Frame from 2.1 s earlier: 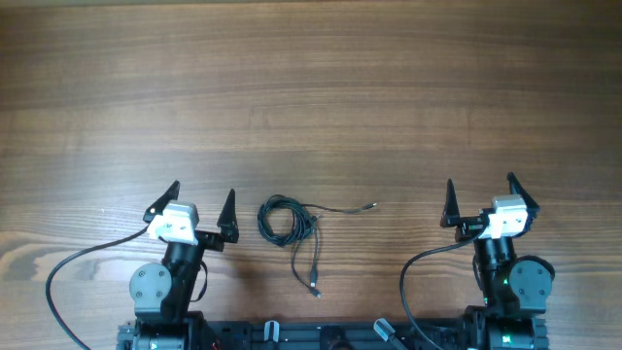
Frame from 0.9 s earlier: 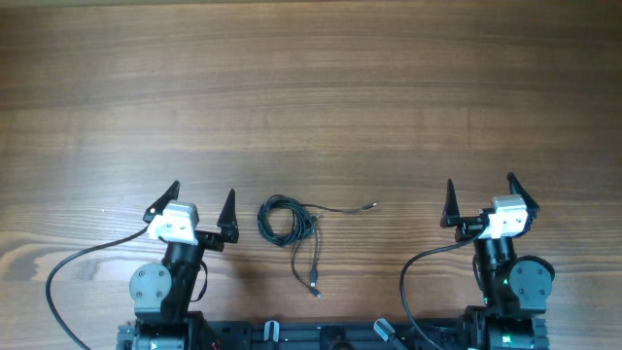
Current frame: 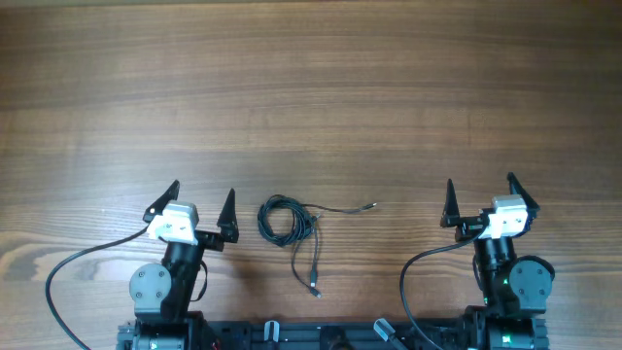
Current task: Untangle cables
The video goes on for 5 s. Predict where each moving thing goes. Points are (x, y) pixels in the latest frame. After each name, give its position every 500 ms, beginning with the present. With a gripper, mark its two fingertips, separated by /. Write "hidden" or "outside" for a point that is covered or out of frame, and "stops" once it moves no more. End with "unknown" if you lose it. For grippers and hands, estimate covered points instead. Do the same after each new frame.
black cable bundle: (295, 227) (295, 227) (295, 227) (295, 227) (295, 227) (295, 227) (295, 227) (295, 227) (295, 227) (294, 213) (283, 173)
robot's left gripper: (179, 182)/(230, 190) (182, 179)/(233, 189) (181, 176)/(232, 190) (180, 165)/(230, 165) (229, 156)/(269, 150) (214, 202)/(241, 177) (243, 225)/(266, 203) (257, 245)/(275, 222) (274, 251)/(282, 233) (271, 231)/(272, 231) (260, 171)/(261, 170)

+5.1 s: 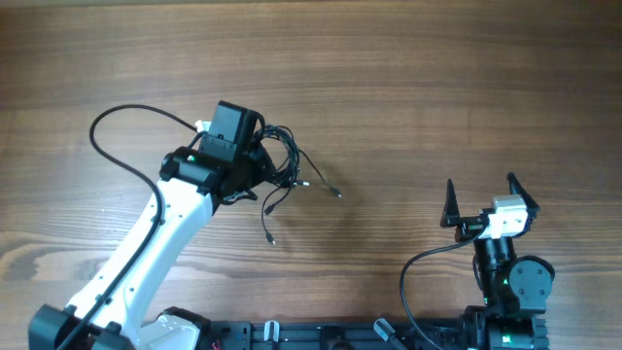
black cable bundle: (281, 165) (283, 163) (289, 163) (300, 169) (310, 174) (316, 174) (321, 169) (333, 168) (329, 175) (333, 178) (336, 210)
robot's left gripper: (258, 168)/(258, 168) (257, 168)/(257, 168) (269, 173)/(269, 172) (292, 182)/(292, 181) (307, 193)/(308, 192) (285, 183)/(285, 182) (308, 169)/(309, 169) (309, 170)/(309, 170) (306, 170)/(307, 170) (313, 174)/(316, 175) (261, 155)/(305, 159)
robot's right gripper: (450, 181)/(507, 175) (427, 189)/(461, 181) (423, 189)/(446, 185) (381, 206)/(396, 194) (323, 223)/(334, 211) (327, 217)/(327, 216) (328, 196)/(329, 196) (356, 164)/(357, 164) (344, 167)/(377, 171) (335, 168)/(336, 168) (339, 201)/(340, 201)

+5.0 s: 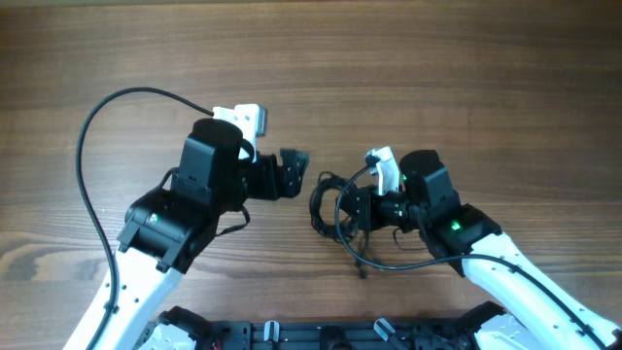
black cable bundle: (336, 210) (335, 199) (336, 200) (337, 204) (337, 206) (337, 203) (324, 189) (297, 168) (284, 158) stops
robot's left gripper: (261, 155)/(305, 159) (279, 180)/(313, 194) (288, 174)/(315, 180) (298, 165)/(314, 167) (296, 171)/(310, 172) (293, 180)/(298, 180) (287, 171)/(287, 171) (249, 170)/(284, 146) (258, 169)/(268, 158) (251, 161)/(251, 161) (259, 158)/(259, 158)
robot's right gripper: (339, 201)/(340, 201) (334, 184)/(335, 184) (330, 189)/(331, 189) (329, 191)/(330, 190) (325, 196)/(326, 195) (319, 187)/(320, 186) (327, 173)/(328, 173) (289, 145)/(289, 145) (276, 143)/(277, 144) (292, 154)/(316, 161) (311, 166)/(319, 156)

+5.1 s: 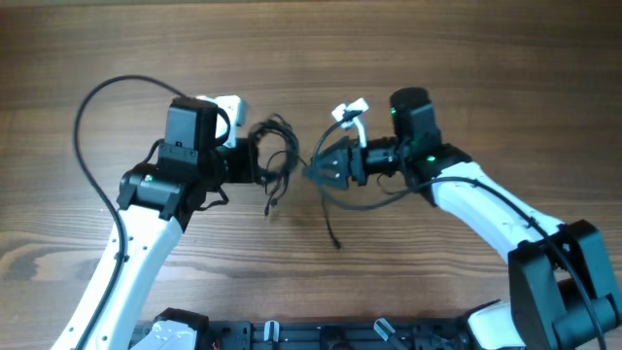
black cable bundle: (281, 160) (272, 155) (264, 150) (261, 153) (273, 155) (289, 155) (302, 159) (305, 163) (304, 167) (303, 170) (306, 174)
robot's left gripper: (253, 151)/(253, 151) (242, 148)/(243, 148) (243, 147)/(243, 147) (233, 146)/(233, 146) (242, 144)/(242, 144) (275, 142)/(276, 142) (288, 156)/(289, 156) (317, 162)/(317, 162) (292, 157)/(292, 157) (283, 164)/(283, 165) (306, 178)/(306, 178)
robot's right gripper: (303, 174)/(311, 163) (266, 188)/(284, 167) (273, 166)/(276, 163) (280, 180)/(281, 180) (286, 172)/(286, 172) (289, 160)/(289, 160) (294, 155)/(294, 155) (296, 150)/(296, 149) (304, 146)/(317, 147) (323, 137)/(332, 137) (309, 142)/(313, 142)

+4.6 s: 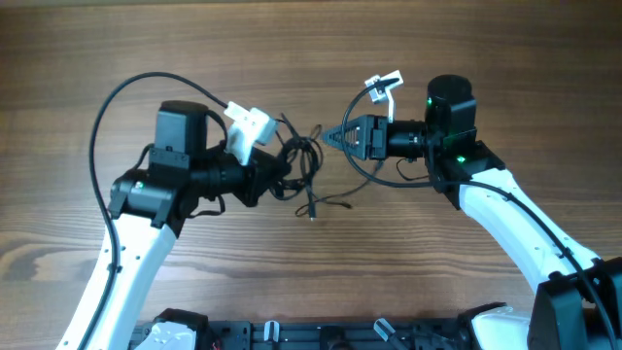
black cable bundle: (302, 171) (307, 174) (312, 177) (314, 179) (317, 183) (321, 187) (346, 219) (346, 214) (332, 184) (332, 180) (335, 183)
robot's left gripper: (289, 168)/(289, 168) (306, 178)/(307, 178) (304, 176)/(304, 176) (302, 175)/(302, 175) (306, 177)/(306, 178) (309, 181)/(309, 181) (339, 221)/(339, 221) (335, 216)/(335, 217) (317, 182)/(317, 183) (318, 175)/(318, 175) (324, 180)/(324, 181)
robot's right gripper: (322, 136)/(329, 136) (310, 143)/(313, 142) (311, 153)/(312, 142) (311, 154)/(314, 143) (296, 148)/(301, 141) (293, 143)/(295, 142) (351, 84)/(355, 84) (386, 92)/(406, 103) (366, 135)/(385, 137) (361, 142)/(374, 131) (340, 152)/(351, 137)

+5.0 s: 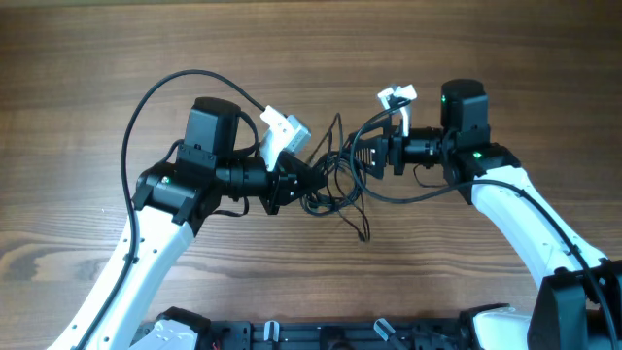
black cable bundle: (335, 183) (347, 191) (330, 193) (329, 197) (332, 211) (333, 215) (324, 212) (322, 203) (331, 172) (337, 154) (336, 148)
robot's left gripper: (324, 180)/(324, 181) (333, 187)/(334, 188) (315, 192)/(315, 192) (312, 187)/(312, 188) (318, 206)/(318, 206) (325, 209)/(326, 210) (307, 195)/(307, 195) (310, 191)/(310, 191) (295, 166)/(324, 189) (282, 179)/(314, 156) (295, 184)/(314, 167)
robot's right gripper: (340, 152)/(351, 137) (364, 124)/(396, 132) (401, 124)/(438, 142) (417, 120)/(449, 134) (362, 162)/(368, 133) (327, 189)/(327, 155) (324, 188)/(326, 178) (323, 189)/(325, 179) (328, 146)/(328, 145) (342, 128)/(343, 128) (341, 123)/(341, 123)

